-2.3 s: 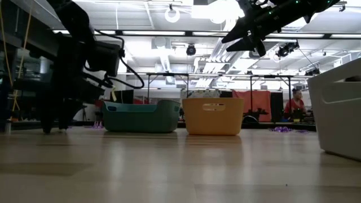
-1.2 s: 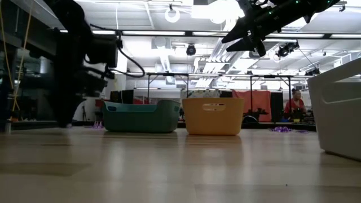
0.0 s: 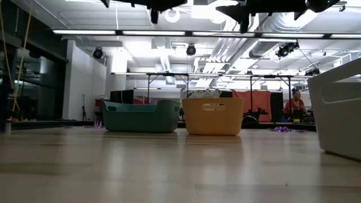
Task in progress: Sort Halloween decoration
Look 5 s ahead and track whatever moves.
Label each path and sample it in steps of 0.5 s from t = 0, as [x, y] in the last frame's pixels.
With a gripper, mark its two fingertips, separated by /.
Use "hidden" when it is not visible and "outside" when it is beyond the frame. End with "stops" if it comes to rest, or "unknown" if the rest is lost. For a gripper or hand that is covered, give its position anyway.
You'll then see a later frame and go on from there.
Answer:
robot's left gripper: [187, 0]/[187, 0] [190, 6]/[190, 6] [215, 65]/[215, 65] [216, 106]/[216, 106] [214, 101]/[216, 100] [181, 26]/[184, 22] outside [162, 1]/outside [161, 9]/[163, 2] [159, 18]/[161, 10] [159, 18]/[161, 10]
robot's right gripper: outside/[216, 9] outside/[216, 9] outside outside outside outside/[217, 5] outside/[218, 7] outside/[218, 9] [249, 73]/[259, 77] [270, 121]/[281, 121] [269, 126]/[278, 125]

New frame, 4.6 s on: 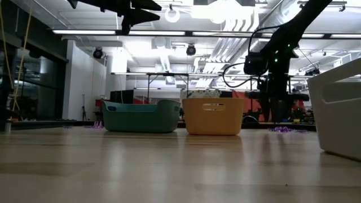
purple plastic spider: [278, 129] [278, 129] [278, 129] [278, 129] [278, 129] [277, 127] [271, 115] [265, 103] [228, 50] [198, 8] [176, 21]
robot's left gripper: [159, 18]/[161, 10] [159, 19]/[161, 11] [159, 19]/[161, 12] [159, 19]/[161, 12] [159, 19]/[161, 12] [159, 19]/[161, 12] [159, 18]/[161, 10] [151, 9]/[153, 2] [149, 14]/[151, 8] [149, 14]/[151, 7] outside
robot's right gripper: [266, 122]/[277, 123] [267, 122]/[276, 121] [279, 124]/[284, 122] [275, 124]/[278, 122] [277, 128]/[279, 126] [277, 129]/[279, 128] [281, 128]/[281, 128] [261, 101]/[261, 101] [210, 27]/[210, 27] [201, 7]/[201, 7] [183, 14]/[183, 14]

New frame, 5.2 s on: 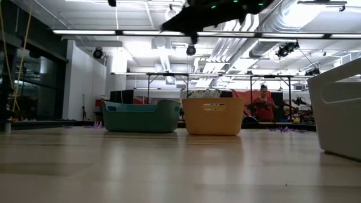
purple plastic spider: [161, 29] [146, 101] hidden hidden hidden hidden hidden hidden hidden hidden hidden
robot's left gripper: outside outside outside outside outside [143, 6]/outside [149, 5]/outside [150, 4]/outside [122, 62]/[128, 60] [90, 110]/[98, 110] [90, 122]/[98, 121]
robot's right gripper: [163, 28]/[163, 28] [147, 98]/[147, 98] [147, 114]/[147, 114] [145, 106]/[150, 107] [187, 74]/[189, 77] [219, 59]/[223, 66] outside/[208, 5] outside/[208, 4] [207, 1]/[208, 11] [207, 6]/[208, 17] [207, 7]/[208, 18]

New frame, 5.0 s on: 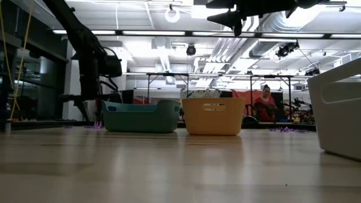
purple plastic spider: [95, 126] [95, 126] [95, 126] [95, 126] [96, 124] [110, 78] [128, 34] hidden hidden [144, 83] hidden
robot's left gripper: [89, 123]/[98, 122] [89, 124]/[97, 124] [91, 124]/[95, 124] [93, 126]/[95, 126] [96, 125]/[97, 125] [101, 90]/[102, 90] outside outside outside [146, 71]/[146, 71] [136, 119]/[137, 119]
robot's right gripper: [207, 7]/[208, 18] [207, 10]/[208, 21] [207, 10]/[208, 21] [207, 10]/[208, 21] [207, 10]/[208, 21] [207, 10]/[208, 21] [207, 3]/[208, 15] outside outside outside/[206, 6] outside/[206, 10]

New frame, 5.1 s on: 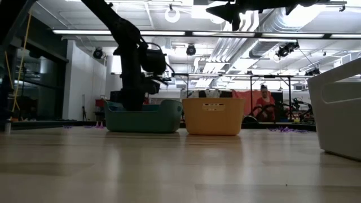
purple plastic spider: [287, 130] [287, 130] [287, 130] [287, 130] [287, 130] [287, 130] [287, 130] [287, 130] [287, 130] [284, 124] [270, 98]
robot's left gripper: [135, 121]/[135, 121] [132, 123]/[133, 123] [131, 113]/[134, 113] [166, 24]/[167, 20] outside stops
robot's right gripper: outside/[206, 10] outside/[206, 12] outside/[206, 12] outside/[206, 10] outside/[206, 7] outside/[206, 7] [232, 57]/[240, 62] [275, 111]/[289, 114] [280, 124]/[293, 126] [283, 129]/[290, 130] [285, 130]/[286, 130]

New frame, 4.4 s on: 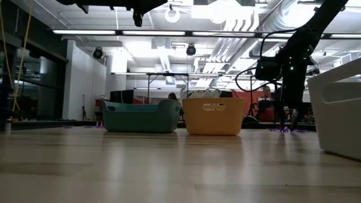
purple plastic spider: [287, 130] [272, 104] [258, 77] [242, 45] [221, 2] [214, 5] [192, 31] [161, 72] hidden hidden hidden
robot's left gripper: outside [167, 2]/outside [164, 4]/outside [163, 7]/[164, 1] outside outside outside outside outside stops
robot's right gripper: [283, 130]/[290, 130] [285, 130]/[287, 130] [277, 116]/[277, 116] [236, 35]/[236, 35] [223, 1]/[223, 1] [223, 1]/[223, 1] [192, 28]/[192, 28] [161, 83]/[161, 83] [159, 109]/[159, 109] [159, 109]/[159, 109] [152, 95]/[157, 98]

